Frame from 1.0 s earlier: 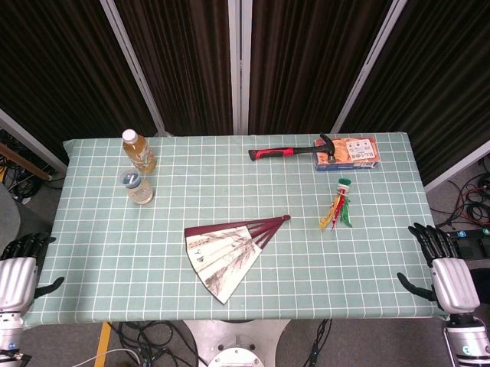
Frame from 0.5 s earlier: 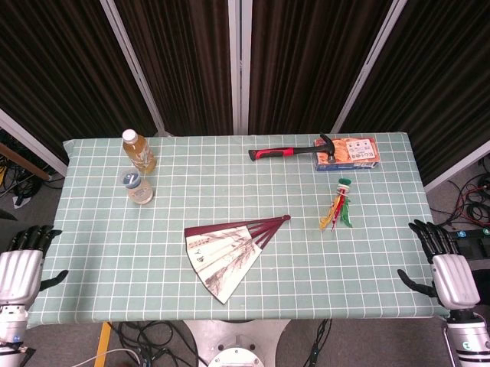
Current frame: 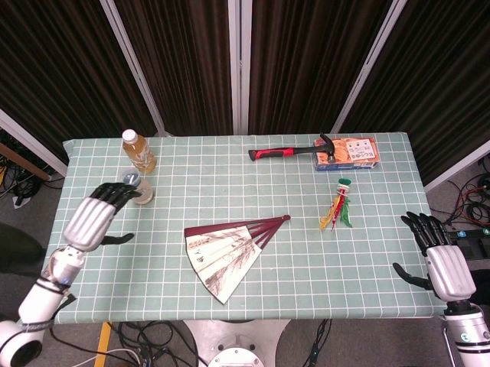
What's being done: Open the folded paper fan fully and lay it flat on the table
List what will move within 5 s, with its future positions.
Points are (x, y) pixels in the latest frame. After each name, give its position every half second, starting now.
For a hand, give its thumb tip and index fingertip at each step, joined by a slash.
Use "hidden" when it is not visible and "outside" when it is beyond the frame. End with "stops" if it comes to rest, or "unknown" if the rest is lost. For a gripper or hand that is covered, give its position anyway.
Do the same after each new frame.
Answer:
paper folding fan with dark red ribs: (228, 252) (228, 252) (228, 252) (228, 252) (228, 254) (229, 255) (229, 254) (215, 237) (220, 221) (224, 223) (226, 222)
left robot hand: (133, 235)/(142, 194) (196, 225)/(209, 191) (215, 232)/(227, 204) (225, 237)/(235, 213) (227, 237)/(236, 218) (227, 238)/(234, 223) (229, 233)/(231, 222) (215, 219)/(216, 206) (213, 215)/(211, 204) (213, 219)/(210, 208) (216, 222)/(213, 211)
right robot hand: (394, 264)/(401, 216) (396, 265)/(404, 218) (398, 265)/(405, 218) (400, 265)/(407, 219) (401, 265)/(409, 219) (402, 265)/(410, 219) (405, 265)/(414, 218) (378, 264)/(381, 219) (325, 249)/(316, 222) (288, 231)/(281, 206) (261, 228)/(265, 205)

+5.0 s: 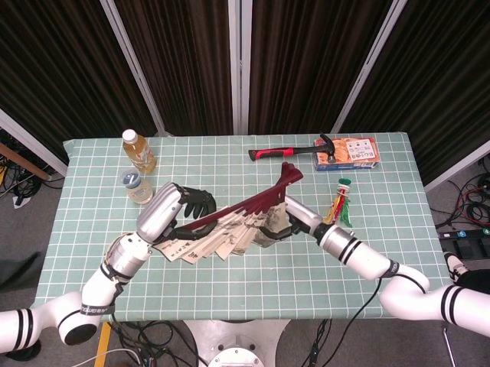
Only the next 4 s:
paper folding fan with dark red ribs: (227, 222) (230, 215) (240, 204) (249, 204) (248, 204) (254, 209) (261, 215) (258, 226) (258, 226)
left robot hand: (217, 222)/(213, 211) (202, 217)/(199, 208) (187, 214)/(186, 206) (186, 219)/(192, 205) (186, 224)/(195, 213) (184, 238)/(199, 219) (181, 253)/(203, 219) (166, 245)/(180, 204) (131, 226)/(131, 182)
right robot hand: (260, 228)/(264, 205) (273, 212)/(274, 197) (299, 194)/(294, 184) (314, 197)/(307, 184) (317, 204)/(308, 185) (316, 218)/(303, 188) (322, 236)/(304, 191) (333, 248)/(323, 202) (343, 239)/(341, 191)

